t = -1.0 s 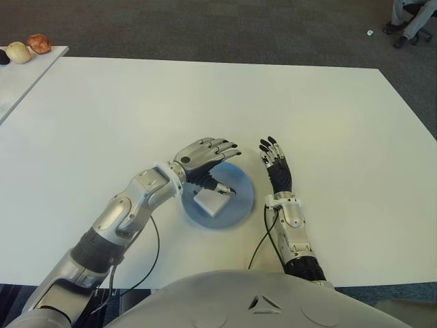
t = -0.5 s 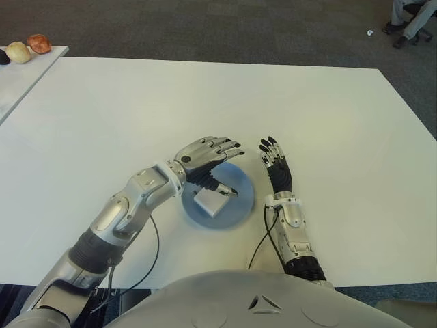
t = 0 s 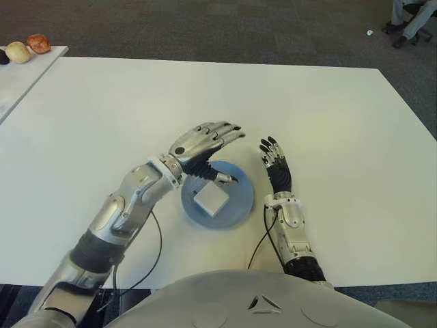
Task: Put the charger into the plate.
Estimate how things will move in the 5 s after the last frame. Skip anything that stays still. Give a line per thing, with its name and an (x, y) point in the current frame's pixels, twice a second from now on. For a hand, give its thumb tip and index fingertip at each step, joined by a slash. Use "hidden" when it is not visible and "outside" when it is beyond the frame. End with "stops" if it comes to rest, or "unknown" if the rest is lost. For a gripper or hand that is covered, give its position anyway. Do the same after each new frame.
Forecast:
left robot hand: (238, 181)/(244, 135) (204, 140)/(196, 93) (160, 121)/(139, 88) (150, 135)/(133, 111) (151, 148)/(137, 131) (158, 155)/(148, 141) (165, 157)/(155, 140) (168, 157)/(157, 139) (173, 151)/(160, 133) (179, 150)/(167, 133) (182, 149)/(170, 132)

